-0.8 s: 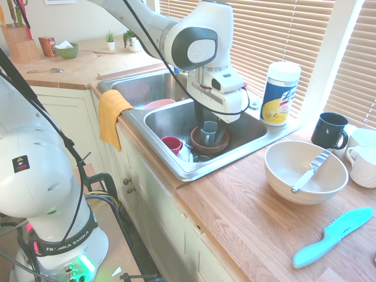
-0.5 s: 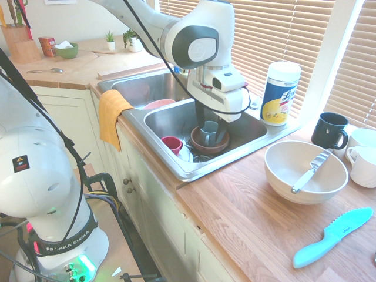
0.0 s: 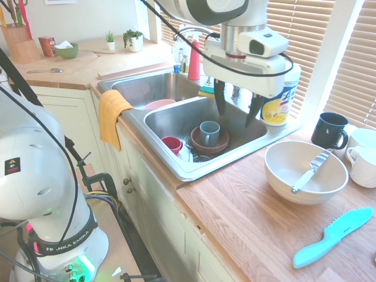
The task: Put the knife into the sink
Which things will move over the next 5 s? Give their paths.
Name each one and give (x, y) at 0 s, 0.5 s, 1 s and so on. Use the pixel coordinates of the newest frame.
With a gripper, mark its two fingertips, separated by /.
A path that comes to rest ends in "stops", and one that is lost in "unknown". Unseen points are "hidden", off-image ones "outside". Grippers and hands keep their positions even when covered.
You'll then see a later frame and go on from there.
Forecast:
white-handled table knife: (312, 170) (312, 170) (312, 170) (312, 170) (312, 170) (310, 168) (308, 167) (293, 141) (274, 107) (246, 88) (220, 105)
gripper: (243, 125)/(220, 113) (293, 154)/(261, 138) (317, 179)/(282, 159) (320, 184)/(287, 164) (318, 185)/(286, 165) (315, 184)/(287, 166) (309, 180)/(292, 170) (301, 175)/(298, 173) (285, 113)/(283, 112) (236, 89)/(234, 88) (211, 105)/(210, 104)

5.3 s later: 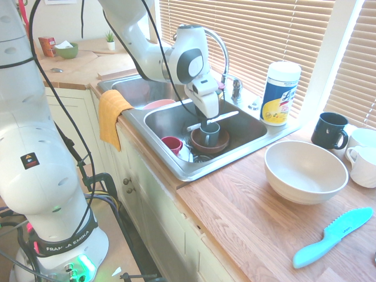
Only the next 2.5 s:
white-handled table knife: (213, 120) (210, 144) (207, 156) hidden hidden hidden
gripper: (205, 122)/(204, 121) (202, 147)/(201, 146) (200, 157)/(199, 156) (200, 162)/(199, 161) (200, 165)/(199, 162) (207, 156)/(202, 147)

